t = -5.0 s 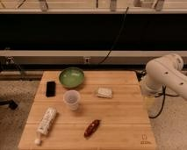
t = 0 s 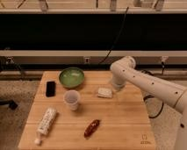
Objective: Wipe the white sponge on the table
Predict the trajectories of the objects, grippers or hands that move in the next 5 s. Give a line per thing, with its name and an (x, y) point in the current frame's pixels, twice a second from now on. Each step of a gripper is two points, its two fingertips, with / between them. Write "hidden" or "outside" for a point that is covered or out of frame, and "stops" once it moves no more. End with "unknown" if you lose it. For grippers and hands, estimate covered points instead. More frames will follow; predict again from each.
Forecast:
robot's right gripper: (118, 101)/(108, 86) (116, 101)/(106, 87) (115, 101)/(105, 87) (114, 101)/(104, 87) (114, 100)/(104, 87) (114, 100)/(105, 87) (114, 100)/(105, 87) (115, 100)/(105, 87) stops

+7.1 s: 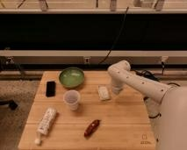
robot's right gripper: (114, 100)/(113, 98) (116, 101)/(114, 99) (116, 101)/(115, 100) (116, 102)/(116, 101) (117, 103)/(110, 96) (119, 102)/(105, 91) (117, 102)/(102, 92) (114, 102)/(98, 93) (111, 101)/(94, 93) (110, 98)/(94, 91) (112, 97)/(95, 91)

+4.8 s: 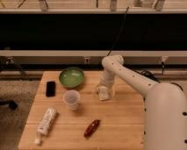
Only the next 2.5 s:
white sponge: (104, 93) (104, 93) (103, 92) (101, 96) (102, 100) (104, 103)
robot's right gripper: (111, 97)/(95, 91) (110, 97)/(96, 92) (106, 96)/(102, 95) (103, 100)/(102, 99) (103, 104)/(102, 104) (105, 107)/(104, 106)

